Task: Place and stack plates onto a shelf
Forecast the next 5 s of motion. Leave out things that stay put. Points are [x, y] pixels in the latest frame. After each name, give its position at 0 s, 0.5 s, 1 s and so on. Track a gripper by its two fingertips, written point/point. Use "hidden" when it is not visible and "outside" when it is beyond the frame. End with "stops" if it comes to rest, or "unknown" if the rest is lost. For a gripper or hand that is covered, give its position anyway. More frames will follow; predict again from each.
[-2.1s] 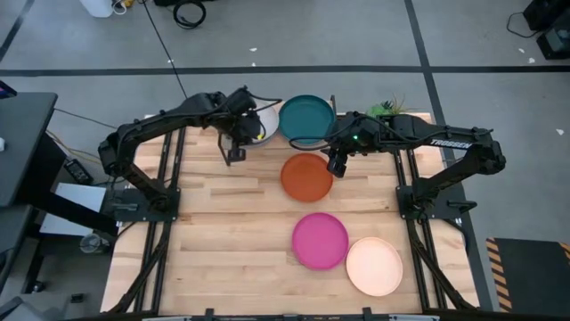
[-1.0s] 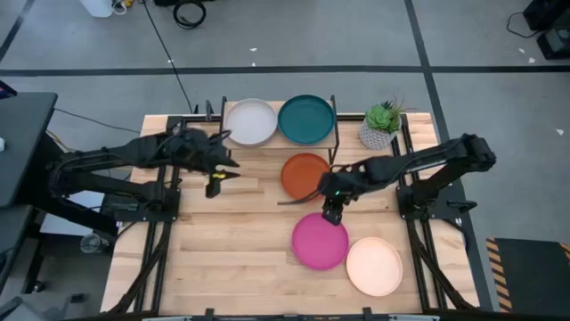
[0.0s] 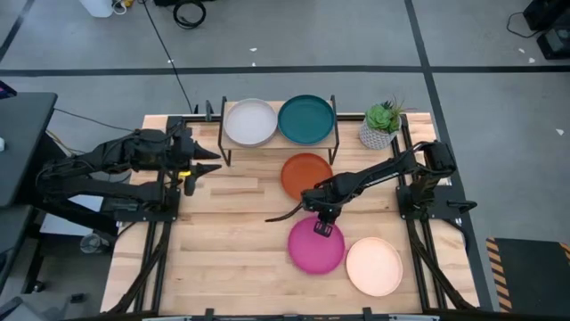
magenta plate: [316, 245] [304, 185] [292, 125] [301, 118] [306, 119] stops
robot's left gripper: [221, 157]/[222, 165] [227, 158]/[228, 166] [230, 160]/[231, 169] [241, 159]/[243, 167] [244, 158]/[246, 166] [244, 152]/[246, 160] [246, 142]/[249, 150] [247, 145]/[250, 154] [248, 147]/[250, 156] stops
robot's right gripper: [325, 221]/[325, 220] [293, 190]/[294, 190] [312, 110]/[312, 110] [329, 104]/[329, 104] [327, 102]/[331, 100] [331, 92]/[335, 87] [351, 108]/[355, 102] [348, 173]/[349, 166] [359, 220]/[361, 213] [377, 241]/[378, 235] [371, 245]/[373, 239]

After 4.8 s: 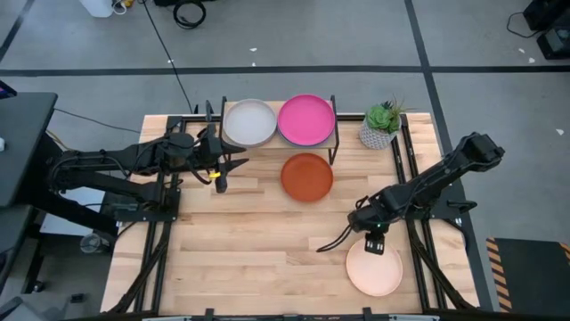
pale peach plate: [374, 267] [374, 261] [375, 256] [370, 259] [364, 262] [338, 236] [321, 190] [311, 176] [304, 182] [296, 185] [296, 187]
robot's left gripper: [247, 150]/[249, 158] [246, 151]/[248, 160] [246, 151]/[248, 160] [246, 151]/[248, 160] [246, 151]/[248, 160] [246, 147]/[249, 155] [250, 146]/[252, 155] [249, 148]/[250, 157] [268, 152]/[264, 169] [276, 173]/[269, 188] [276, 178]/[273, 184]
robot's right gripper: [372, 244]/[373, 238] [373, 251]/[374, 245] [368, 239]/[368, 233] [369, 237]/[369, 232] [368, 237]/[368, 237] [346, 216]/[347, 216] [322, 171]/[322, 171] [320, 170]/[320, 170] [319, 177]/[319, 177] [309, 178]/[309, 178] [309, 183]/[310, 182]

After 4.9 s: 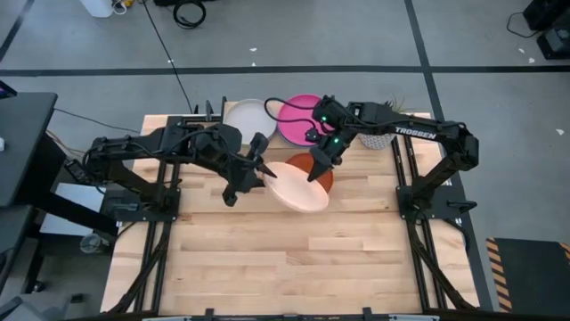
pale peach plate: [296, 187] [297, 185] [281, 162] [264, 139] [251, 121] stops
robot's left gripper: [276, 177]/[272, 185] [275, 186]/[272, 190] [264, 171]/[263, 175] [240, 126]/[240, 130] [247, 122]/[247, 126] [249, 127]/[251, 137] [261, 138]/[261, 148] [260, 137]/[261, 144] [252, 150]/[254, 157] [237, 148]/[239, 155] [235, 151]/[237, 158]
robot's right gripper: [309, 181]/[310, 181] [303, 174]/[305, 175] [309, 128]/[311, 129] [341, 85]/[343, 85] [338, 94]/[341, 93] [338, 96]/[340, 95] [332, 124]/[334, 120] [312, 166]/[315, 160] [306, 193]/[308, 186] [313, 210]/[313, 202] [318, 207]/[318, 200]

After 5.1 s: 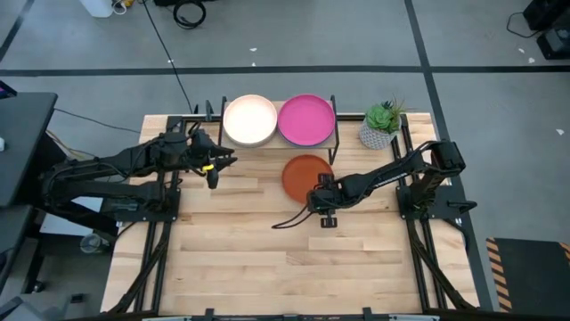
rust orange plate: [308, 179] [295, 171] [282, 163] [298, 115] [305, 119] stops
robot's left gripper: [235, 152]/[237, 158] [235, 151]/[237, 158] [214, 131]/[216, 138] [218, 132]/[220, 139] [218, 132]/[220, 139] [218, 132]/[221, 139] [218, 132]/[221, 140] [219, 135]/[221, 142] [210, 147]/[211, 153] [220, 159]/[222, 164] [218, 160]/[221, 163]
robot's right gripper: [318, 206]/[318, 199] [318, 206]/[318, 205] [294, 194]/[294, 193] [303, 140]/[303, 140] [306, 142]/[306, 139] [300, 125]/[301, 119] [310, 118]/[313, 114] [304, 102]/[307, 99] [294, 108]/[294, 108] [311, 146]/[311, 145] [341, 160]/[341, 160]

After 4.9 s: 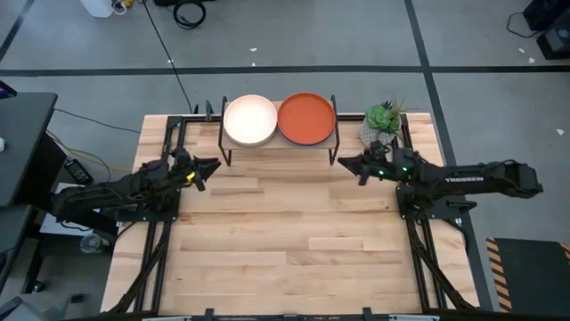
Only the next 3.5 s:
robot's right gripper: [337, 158]/[337, 158] [344, 166]/[344, 166] [343, 173]/[343, 171] stops

